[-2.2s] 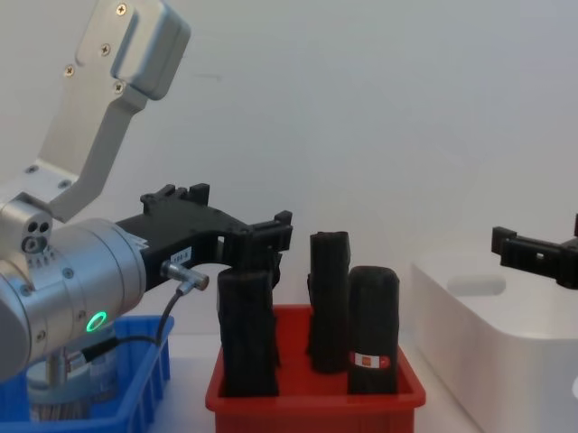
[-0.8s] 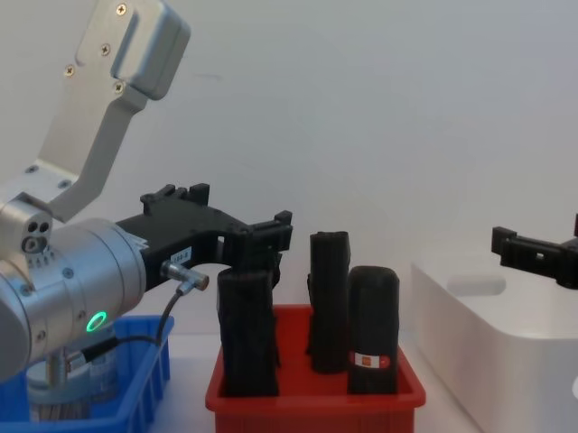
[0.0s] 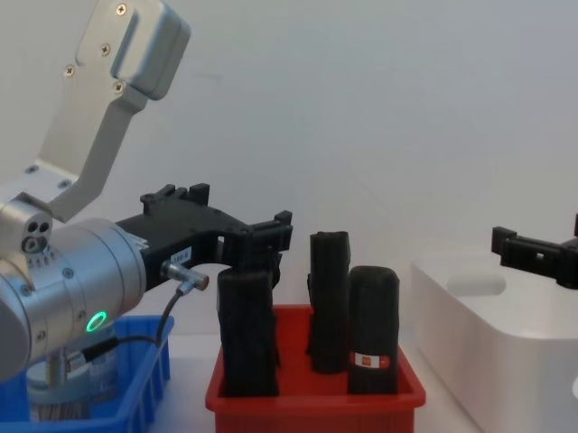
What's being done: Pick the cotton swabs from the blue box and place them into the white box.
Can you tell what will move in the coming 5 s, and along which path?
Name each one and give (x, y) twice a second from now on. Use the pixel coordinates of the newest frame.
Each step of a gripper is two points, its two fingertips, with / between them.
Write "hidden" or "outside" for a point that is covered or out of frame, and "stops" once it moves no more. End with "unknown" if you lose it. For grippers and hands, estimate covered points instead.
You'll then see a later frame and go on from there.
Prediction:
black folded umbrella with red-white label: (372, 357) (372, 357) (372, 357) (372, 357) (372, 357) (372, 357) (372, 357) (372, 357) (370, 357) (372, 308) (387, 207)
right gripper: (499, 240)/(576, 226) (499, 240)/(576, 226) (482, 238)/(562, 222) (448, 250)/(525, 230) (394, 282)/(463, 255) (358, 314)/(427, 281) (339, 329)/(406, 298) (322, 333)/(387, 306) (328, 330)/(375, 310) (339, 276)/(374, 263) (360, 172)/(392, 164)

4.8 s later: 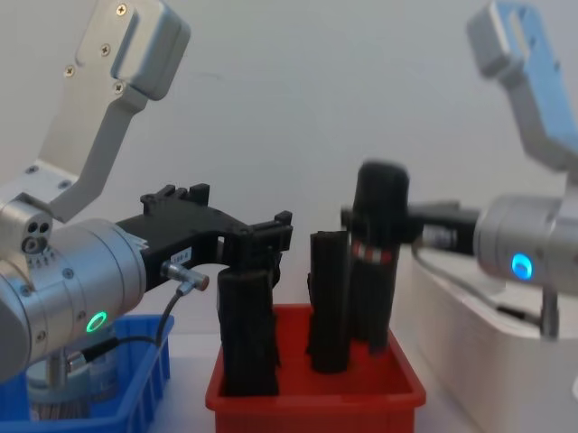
black folded umbrella with red-white label: (375, 254) (417, 142) (464, 125) (491, 160) (504, 178) (502, 227) (498, 291) stops
left gripper: (284, 226)/(201, 195) (284, 226)/(201, 195) (272, 224)/(189, 194) (227, 218)/(144, 188) (138, 232)/(48, 205) (93, 267)/(4, 246) (86, 307)/(2, 291) (112, 325)/(33, 305) (105, 350)/(30, 326) (86, 368)/(13, 346) (81, 379)/(8, 358)
right gripper: (346, 217)/(379, 208) (392, 109)/(424, 103) (441, 97)/(473, 94) (467, 132)/(497, 129) (479, 151)/(510, 147) (475, 157)/(517, 150) (468, 160)/(525, 151) stops

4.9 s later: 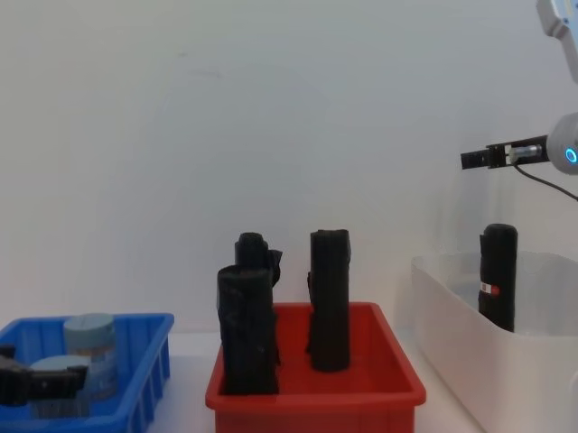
cotton swab jar with blue lid: (61, 405) (59, 404) (57, 403) (53, 401) (52, 393) (56, 354) (66, 242) (102, 96) (165, 14) (199, 2) (220, 12)
left gripper: (80, 377)/(7, 356) (81, 384)/(10, 363) (79, 386)/(15, 367) (74, 384)/(19, 369) (73, 374)/(21, 361) (78, 333)/(24, 319) (88, 224)/(32, 207) (123, 78)/(63, 60) (184, 10)/(126, 6) (218, 0)/(161, 0) (240, 2)/(184, 0)
right gripper: (464, 161)/(528, 151) (464, 161)/(528, 151) (464, 161)/(528, 151) (464, 161)/(528, 151) (464, 161)/(528, 151) (464, 161)/(528, 151) (450, 155)/(512, 145) (417, 150)/(474, 139) (386, 157)/(434, 143) (353, 175)/(396, 148) (323, 196)/(361, 152)

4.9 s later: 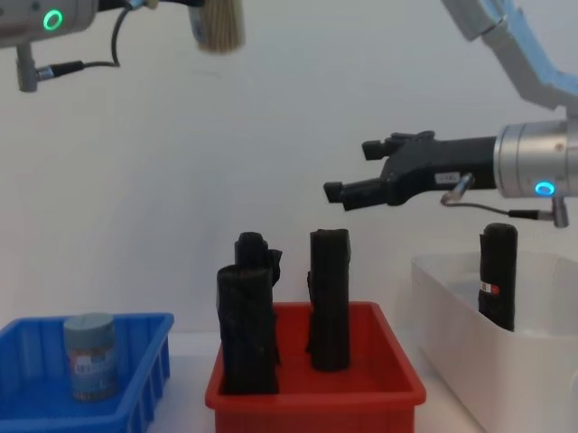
cotton swab jar with blue lid: (215, 7) (238, 30) (245, 71) (245, 80) (246, 82) (247, 94) (256, 105) (263, 110) (264, 112) (275, 117) (304, 132)
left gripper: (235, 0)/(179, 0) (259, 8)/(205, 0) (267, 51)/(212, 34) (270, 60)/(214, 43) (271, 62)/(215, 45) (272, 74)/(216, 57) (281, 85)/(225, 68) (288, 90)/(232, 73) (290, 92)/(232, 74) (295, 93)/(228, 73) (300, 95)/(222, 71)
right gripper: (329, 192)/(368, 151) (298, 210)/(334, 157) (278, 205)/(318, 156) (262, 198)/(301, 149) (258, 191)/(297, 140) (252, 182)/(293, 132) (244, 174)/(286, 124) (242, 164)/(279, 124) (243, 159)/(274, 126) (255, 158)/(286, 128) (285, 157)/(317, 129)

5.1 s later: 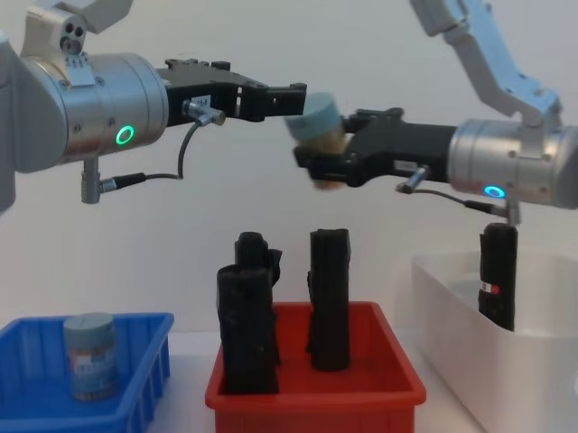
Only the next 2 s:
cotton swab jar with blue lid: (319, 140) (413, 136) (512, 235) hidden hidden
right gripper: (299, 156)/(331, 128) (389, 149)/(432, 125) (485, 147)/(536, 125) outside (576, 126)/(576, 108)

